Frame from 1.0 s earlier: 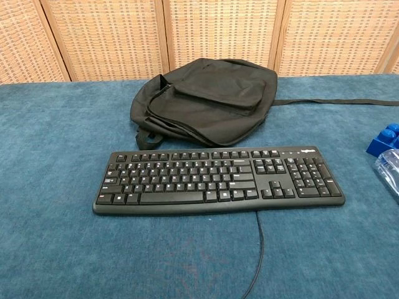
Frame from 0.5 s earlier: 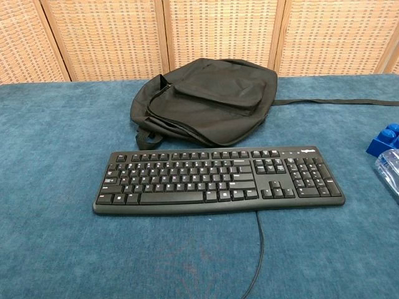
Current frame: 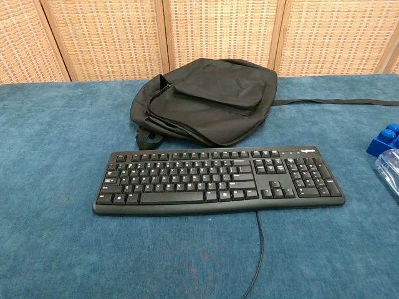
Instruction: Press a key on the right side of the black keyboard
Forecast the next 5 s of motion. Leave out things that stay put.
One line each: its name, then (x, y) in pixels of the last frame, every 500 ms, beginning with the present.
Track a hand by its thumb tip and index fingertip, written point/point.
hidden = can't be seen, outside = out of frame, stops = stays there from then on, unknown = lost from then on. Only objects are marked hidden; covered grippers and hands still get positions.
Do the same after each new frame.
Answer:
white and black robot hand: outside outside (398, 147)/(360, 108) (367, 179)/(323, 143) (349, 186)/(309, 152) (347, 188)/(308, 155) (347, 194)/(308, 162) (343, 197)/(305, 166) (343, 198)/(306, 167) (343, 200)/(305, 168) (346, 182)/(308, 148)

